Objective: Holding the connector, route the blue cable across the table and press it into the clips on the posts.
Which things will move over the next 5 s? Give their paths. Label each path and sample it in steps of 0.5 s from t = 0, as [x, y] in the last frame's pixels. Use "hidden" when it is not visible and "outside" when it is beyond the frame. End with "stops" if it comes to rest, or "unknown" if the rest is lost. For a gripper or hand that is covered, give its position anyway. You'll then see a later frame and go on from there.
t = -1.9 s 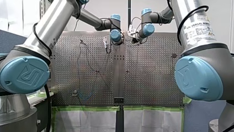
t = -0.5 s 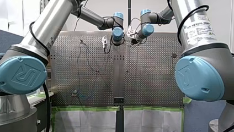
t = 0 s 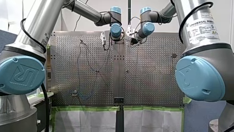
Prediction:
robot's left gripper: [117, 37] [118, 44] [118, 55] [118, 66] [118, 71] [123, 72] [123, 73] [122, 73] [119, 69] stops
robot's right gripper: [132, 42] [132, 45] [135, 51] [135, 58] [136, 67] [139, 70] [141, 71] [144, 71] [145, 72] [146, 70] [145, 70]

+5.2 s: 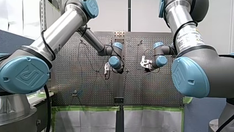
robot's left gripper: [122, 70] [126, 67] [134, 64] [136, 69] [137, 75] [137, 70] [140, 64] [142, 73] [142, 71] [141, 68] [141, 68]
robot's right gripper: [146, 70] [148, 71] [151, 65] [155, 63] [156, 63] stops

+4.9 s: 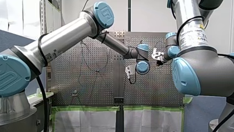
thin blue cable: [101, 66] [101, 66] [101, 66] [101, 65] [102, 64] [103, 63] [103, 62] stops
robot's left gripper: [141, 67] [138, 66] [140, 66] [140, 66] [140, 57] [140, 52] [137, 49] [138, 48] [136, 46] [133, 47] [134, 48]
robot's right gripper: [158, 63] [158, 63] [158, 63] [157, 62] [157, 51] [155, 43] [154, 42] [154, 37] [153, 36] [154, 41] [153, 41]

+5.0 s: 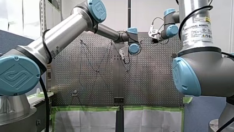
robot's left gripper: [134, 48] [135, 50] [138, 50] [138, 43] [138, 36] [133, 30] [131, 36] [129, 44] [127, 48] [125, 54] [122, 58]

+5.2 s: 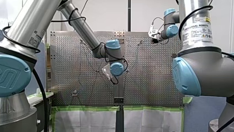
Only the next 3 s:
robot's left gripper: [120, 60] [114, 64] [101, 72] [99, 75] stops

